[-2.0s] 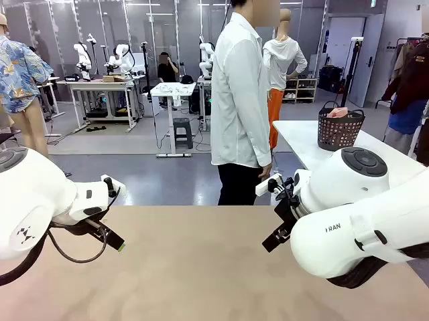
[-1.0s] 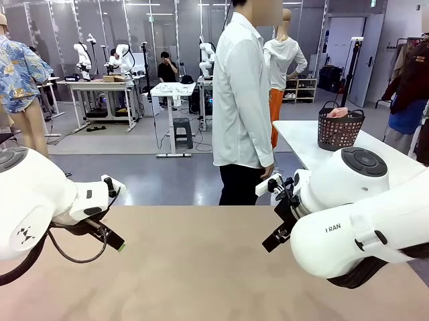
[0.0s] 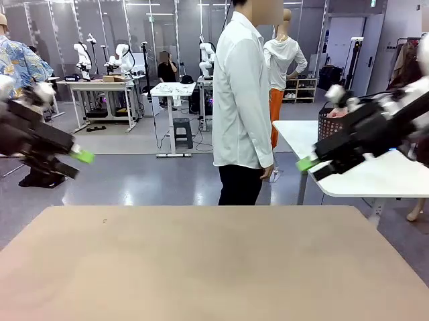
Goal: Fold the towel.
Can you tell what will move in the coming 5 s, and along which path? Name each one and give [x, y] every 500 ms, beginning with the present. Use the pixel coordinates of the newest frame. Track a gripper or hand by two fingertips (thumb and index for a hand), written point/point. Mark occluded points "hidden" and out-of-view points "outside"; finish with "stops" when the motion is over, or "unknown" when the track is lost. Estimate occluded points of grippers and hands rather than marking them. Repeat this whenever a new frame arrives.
black perforated basket: [340, 128] [340, 128] [340, 128] [340, 128] [338, 128] [320, 128] [288, 141] [262, 157] [294, 187] [311, 202] [318, 208]
pink towel: [339, 125] [339, 125] [339, 125] [339, 125] [336, 124] [319, 124] [288, 140] [264, 157] [297, 184] [313, 201] [318, 212]
hand on the left: [270, 176]/[263, 179] [271, 176]/[263, 179] [275, 171]/[268, 176] [301, 150]/[296, 156] [334, 118]/[341, 127] [303, 129]/[311, 137] [263, 136]/[270, 146] [231, 141]/[235, 157] [259, 158]/[258, 178] [285, 175]/[282, 192] [309, 191]/[308, 202]
hand on the right: outside outside outside outside [321, 104]/[325, 107] [300, 116]/[306, 115] [279, 124]/[286, 121] [275, 129]/[283, 128] [299, 154]/[308, 154] [314, 167]/[321, 167] [324, 170]/[326, 172]
robot's left gripper: [88, 161]/[76, 174] outside outside outside outside stops
robot's right gripper: [317, 182]/[303, 170] [415, 183]/[418, 153] outside outside outside stops

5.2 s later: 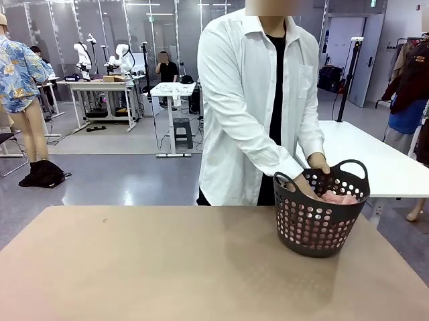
pink towel: [320, 217] [312, 160] [221, 186] [178, 248] [178, 262] [179, 239] [181, 210] [185, 219] [188, 227] [189, 231] [193, 227]
hand on the left: [319, 197]/[318, 206] [303, 140]/[300, 154] [215, 154]/[202, 172] [173, 207]/[151, 225] [150, 220]/[135, 232] [130, 183]/[125, 190] [110, 142]/[106, 148] [106, 159]/[102, 159] [103, 175]/[98, 170] [104, 182]/[99, 176] [106, 177]/[101, 170]
hand on the right: [328, 172]/[328, 174] [327, 170]/[329, 173] [331, 170]/[328, 174] [291, 154]/[291, 159] [244, 169]/[246, 180] [239, 187]/[237, 200] [250, 146]/[249, 153] [261, 160]/[263, 160] [270, 172]/[275, 167] [274, 178]/[279, 172] [280, 172]/[285, 166]

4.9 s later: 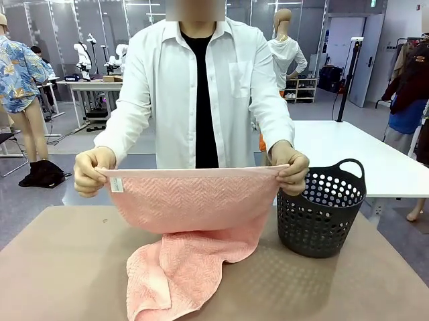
pink towel: [192, 228] [193, 224] [191, 221] [191, 219] [190, 218] [190, 216] [190, 214] [190, 211] stops
hand on the left: [106, 179]/[101, 173] [104, 171]/[99, 164] [100, 167]/[95, 161] [98, 164]/[94, 157] [97, 161]/[93, 155] [96, 158]/[92, 152] [96, 154]/[92, 148] [96, 149]/[92, 143] stops
hand on the right: [279, 174]/[284, 168] [282, 168]/[287, 162] [282, 165]/[287, 160] [281, 164]/[286, 158] [279, 163]/[285, 157] [279, 161]/[285, 155] [281, 158]/[287, 152] [284, 155]/[288, 149] [284, 152]/[289, 147] [284, 150]/[289, 145] [284, 148]/[289, 143]
robot's left gripper: outside outside outside outside outside [22, 122]/[29, 96] [78, 121]/[94, 96] [93, 125]/[109, 101] [97, 134]/[110, 110] [98, 146]/[111, 122] [101, 154]/[114, 131]
robot's right gripper: outside outside outside outside outside [367, 118]/[374, 132] [322, 111]/[335, 129] [286, 121]/[297, 140] [272, 123]/[277, 144] [265, 123]/[266, 145] [259, 134]/[259, 157]

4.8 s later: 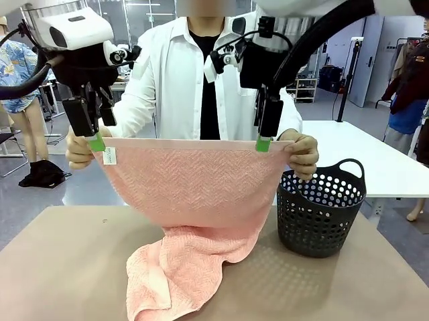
pink towel: [190, 209] [190, 207] [190, 206] [190, 206] [190, 206] [190, 206] [190, 206] [190, 206] [190, 209] [193, 173] [188, 203]
hand on the left: [95, 147]/[92, 142] [95, 145]/[92, 140] [95, 143]/[92, 138] [95, 143]/[92, 137] [93, 146]/[92, 141] [89, 151]/[91, 145] [104, 173]/[107, 181] [164, 224]/[161, 233] outside [166, 121]/[167, 129] outside
hand on the right: [284, 149]/[289, 144] [284, 146]/[289, 142] [283, 144]/[288, 139] [282, 142]/[287, 137] [284, 141]/[289, 139] [289, 138]/[296, 147] outside outside outside [237, 197]/[238, 207] outside
robot's left gripper: [100, 151]/[113, 127] [104, 162]/[116, 138] [113, 164]/[116, 157] [116, 163]/[117, 160] stops
robot's right gripper: [260, 129]/[260, 152] [259, 141]/[260, 164] [260, 162]/[260, 166] stops

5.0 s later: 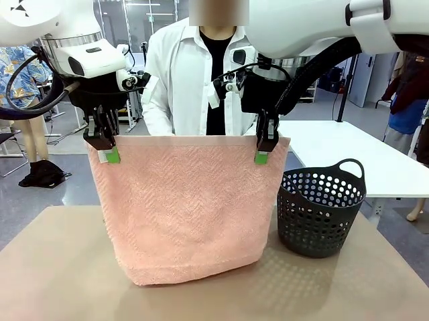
pink towel: [188, 203] [191, 199] [192, 197] [192, 197] [190, 188] [187, 185] [188, 192] stops
hand on the left: outside outside outside [162, 140]/[154, 146] [145, 116]/[145, 124] [118, 116]/[124, 124] [90, 130]/[88, 141] [87, 134]/[94, 149] [90, 133]/[97, 147] [94, 132]/[100, 145] [97, 130]/[102, 143]
hand on the right: outside outside outside outside [245, 106]/[241, 118] [264, 114]/[261, 123] [281, 131]/[284, 143] [281, 135]/[274, 150] [281, 134]/[275, 147] [282, 132]/[276, 143] [282, 130]/[277, 140]
robot's left gripper: [116, 162]/[117, 161] [116, 162]/[117, 161] [116, 162]/[117, 161] [116, 162]/[117, 161] [116, 162]/[117, 161] [116, 162]/[117, 161] [116, 162]/[117, 161] [116, 162]/[117, 161] [116, 162]/[117, 161] [113, 166]/[119, 155] [111, 163]/[122, 142]
robot's right gripper: [260, 164]/[260, 164] [260, 164]/[260, 164] [260, 164]/[260, 164] [260, 164]/[260, 164] [260, 164]/[260, 164] [260, 164]/[260, 164] [260, 164]/[260, 164] [259, 163]/[260, 164] [260, 163]/[260, 164] [260, 159]/[260, 166] [261, 143]/[262, 165]

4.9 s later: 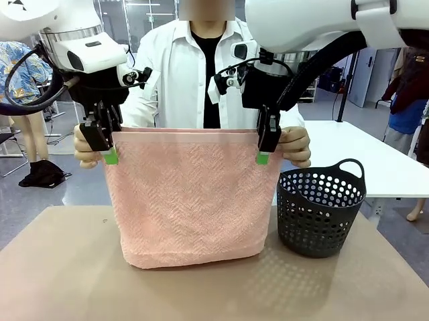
pink towel: [191, 193] [191, 190] [191, 188] [191, 187] [189, 186] [188, 187] [188, 187] [188, 187] [188, 187] [187, 181] [189, 162]
hand on the left: [97, 131]/[103, 144] [96, 127]/[101, 141] [96, 123]/[100, 138] [94, 122]/[99, 136] [92, 120]/[95, 132] [90, 120]/[91, 131] [90, 122]/[91, 132] [90, 141]/[94, 152] outside [136, 225]/[134, 238] outside
hand on the right: [282, 131]/[277, 140] [282, 128]/[278, 139] [283, 125]/[280, 137] [285, 124]/[283, 132] [286, 123]/[283, 131] [287, 122]/[285, 130] [286, 121]/[284, 128] outside [264, 215]/[269, 224] [256, 221]/[254, 233] outside
robot's left gripper: [110, 165]/[122, 142] [112, 141]/[124, 116] [118, 137]/[128, 111] [121, 150]/[130, 126] [123, 154]/[126, 148] [124, 155]/[126, 150] stops
robot's right gripper: [260, 148]/[261, 167] [260, 126]/[261, 148] [258, 116]/[261, 142] [257, 122]/[260, 146] [255, 143]/[256, 150] [256, 147]/[256, 150] stops

